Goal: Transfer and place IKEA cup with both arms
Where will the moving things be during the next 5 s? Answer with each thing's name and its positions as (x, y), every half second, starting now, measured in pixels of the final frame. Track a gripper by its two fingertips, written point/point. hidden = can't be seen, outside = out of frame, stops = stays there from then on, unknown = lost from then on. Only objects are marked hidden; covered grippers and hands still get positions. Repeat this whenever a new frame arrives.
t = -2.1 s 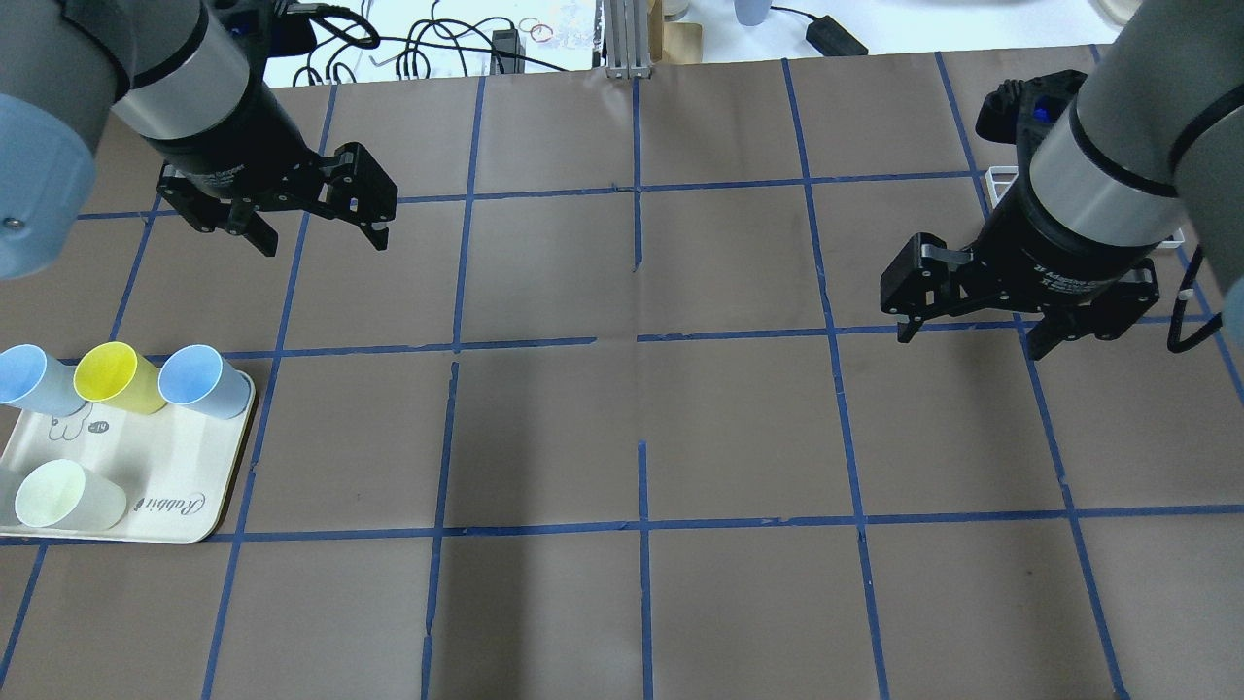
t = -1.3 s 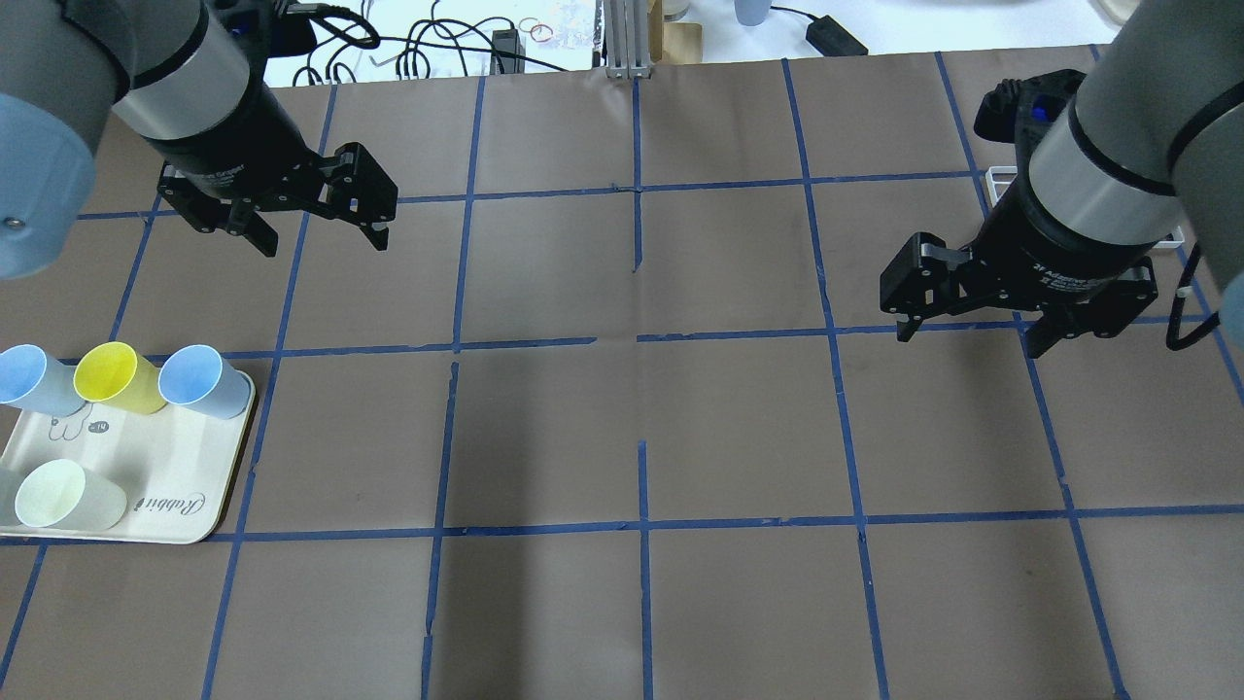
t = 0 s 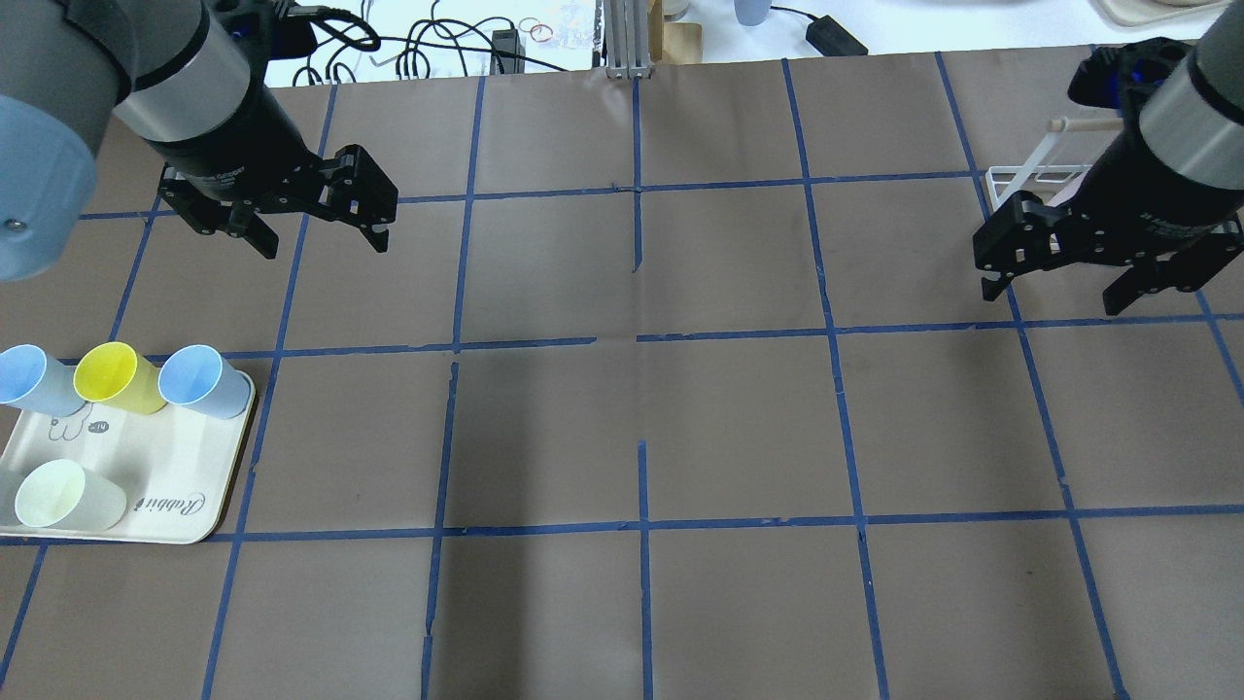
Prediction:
pale pink cup: hidden (1087, 210) (1087, 210) (1087, 210) (1087, 210) (1087, 210) (1087, 210) (1088, 210) (1104, 208) (1135, 203) (1164, 200)
robot's right gripper: (994, 289)/(1106, 301) (1066, 244)/(1169, 241) (1085, 219)/(1175, 205) (1080, 201)/(1160, 179) (1087, 190)/(1162, 171) (1078, 193)/(1149, 176) (1073, 194)/(1142, 177) (1081, 192)/(1132, 180) (1089, 189)/(1140, 177) (1122, 183)/(1178, 169) (1154, 176)/(1217, 160)

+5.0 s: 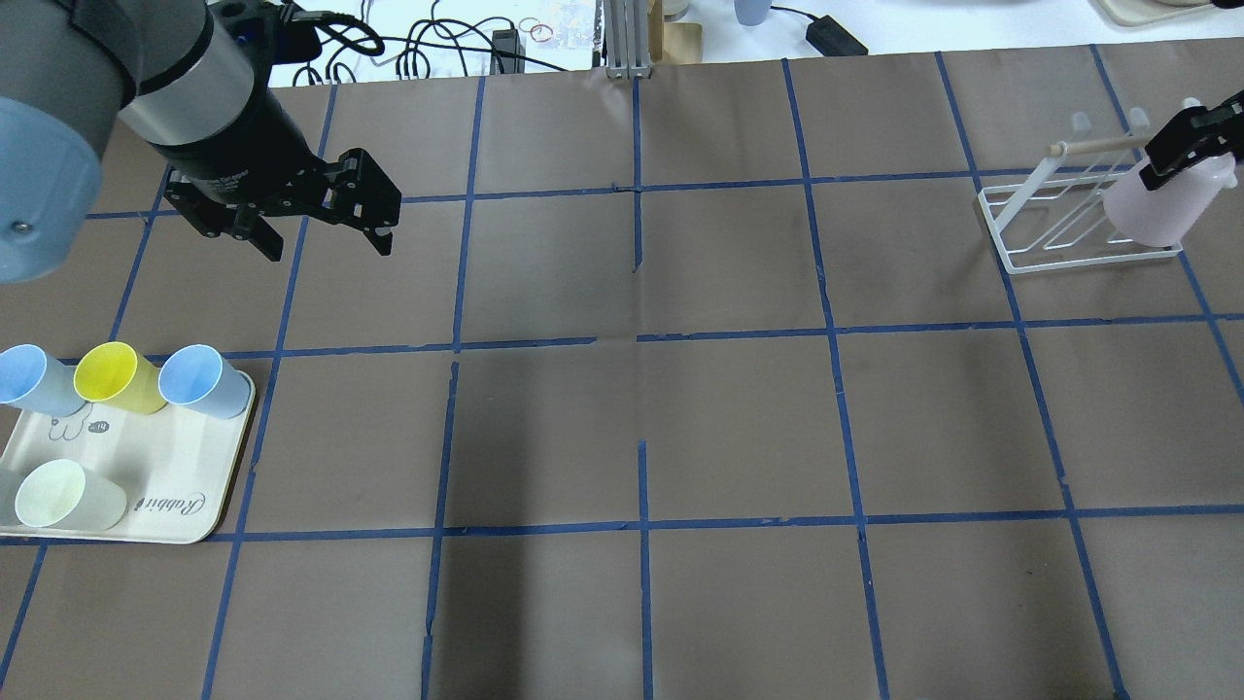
pale pink cup: (1164, 200) (1028, 215) (772, 235) (603, 226) (550, 231) (554, 224) (553, 224) (552, 224) (550, 225) stops
robot's left gripper: (284, 252)/(384, 247) (285, 267)/(384, 264) (283, 292)/(371, 293) (295, 308)/(344, 264) (344, 324)/(348, 252) (399, 350)/(391, 286) (465, 333)/(458, 274) (482, 313)/(475, 256) (500, 307)/(491, 248) (523, 298)/(513, 238) (528, 284)/(521, 236)
robot's right gripper: (1154, 176)/(1216, 161) (1015, 192)/(1080, 190) (766, 200)/(823, 231) (608, 179)/(653, 238) (565, 184)/(591, 255) (572, 181)/(589, 253) (577, 178)/(590, 249) (573, 179)/(586, 250) (568, 186)/(582, 257) stops

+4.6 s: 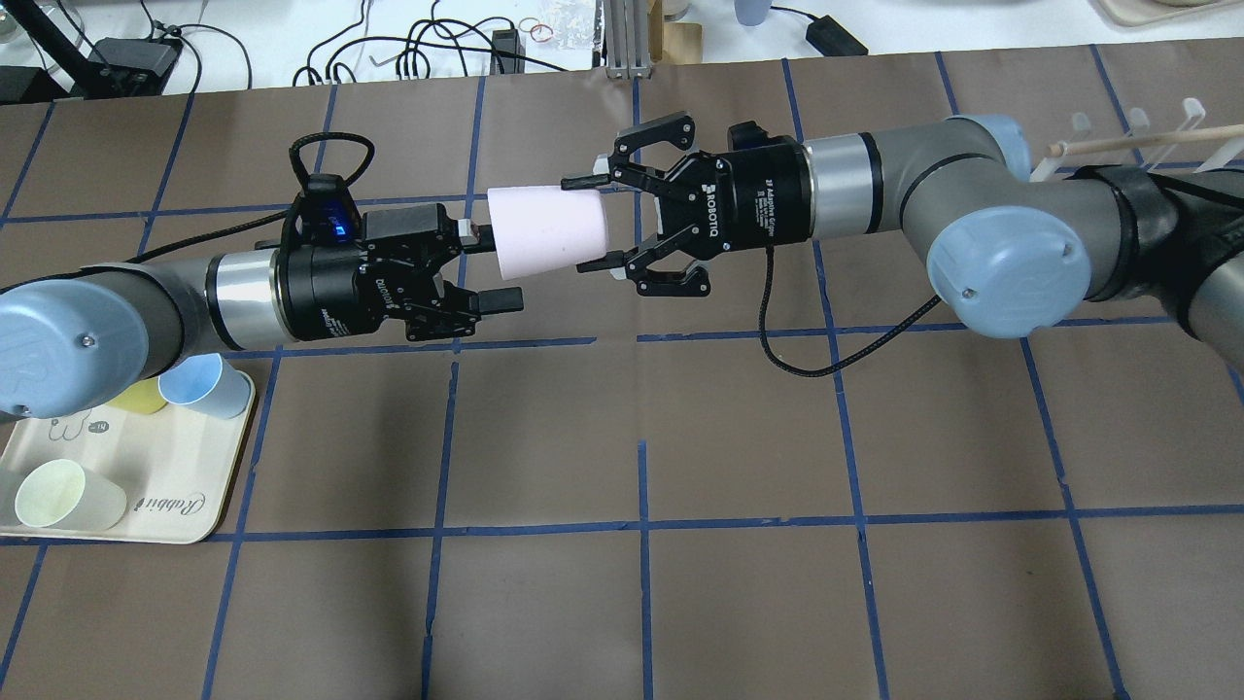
pale pink cup: (546, 229) (545, 231) (544, 233) (546, 230) (545, 222) (533, 234) (453, 318) (319, 403) (202, 436) (154, 457) (148, 468)
robot's left gripper: (525, 296)/(515, 237) (531, 281)/(524, 239) (533, 272)/(529, 245) (526, 248)/(526, 246) (524, 243)/(524, 241) (513, 254)/(512, 252) (441, 338)/(442, 337) (270, 417)/(272, 417) (162, 427)/(164, 427) (114, 446)/(116, 446) (105, 465)/(107, 466)
robot's right gripper: (566, 189)/(580, 261) (565, 192)/(579, 262) (565, 193)/(579, 264) (565, 193)/(579, 263) (571, 172)/(589, 266) (633, 111)/(644, 219) (727, 146)/(754, 240) (808, 217)/(871, 286) (895, 242)/(983, 289) (899, 264)/(1000, 294) (883, 271)/(988, 291)

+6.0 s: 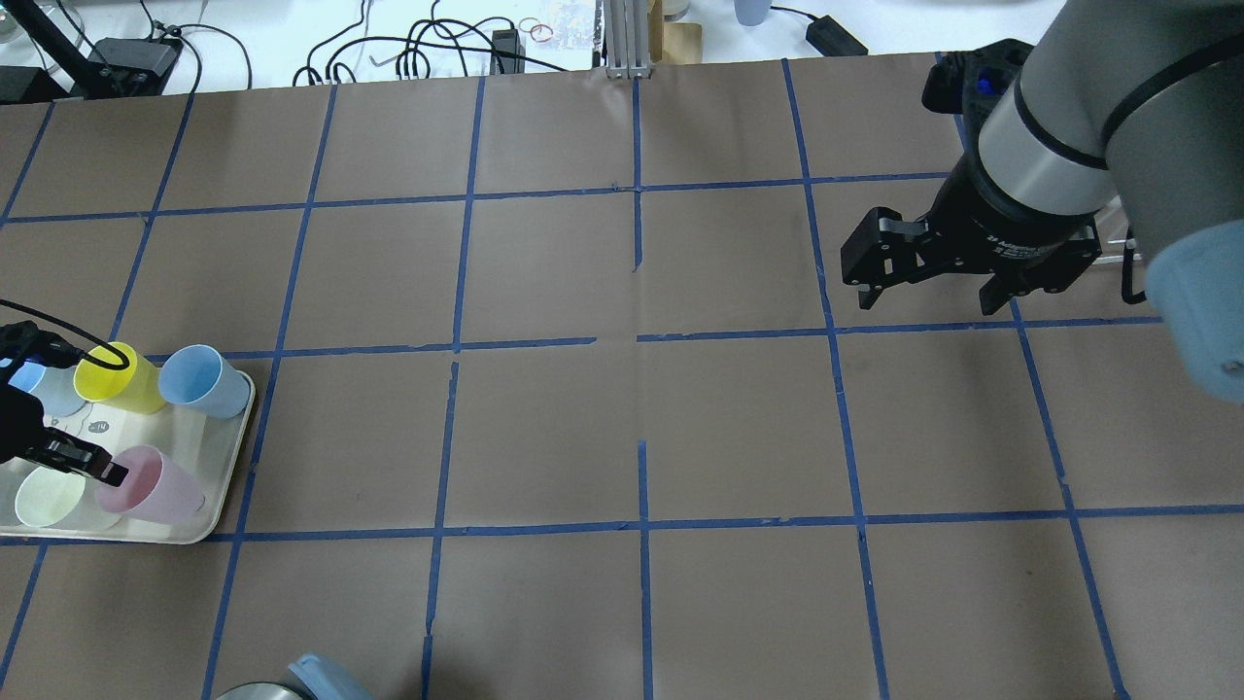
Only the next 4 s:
robot's left gripper: (116, 476)/(118, 477) (123, 478)/(125, 478) (130, 481)/(131, 482) (119, 477)/(137, 481) (73, 415)/(125, 424) (89, 311)/(168, 312) (193, 238)/(293, 235) (245, 247)/(348, 241) (259, 250)/(361, 239)
robot's right gripper: (870, 298)/(981, 303) (884, 313)/(996, 318) (899, 312)/(1011, 320) stops

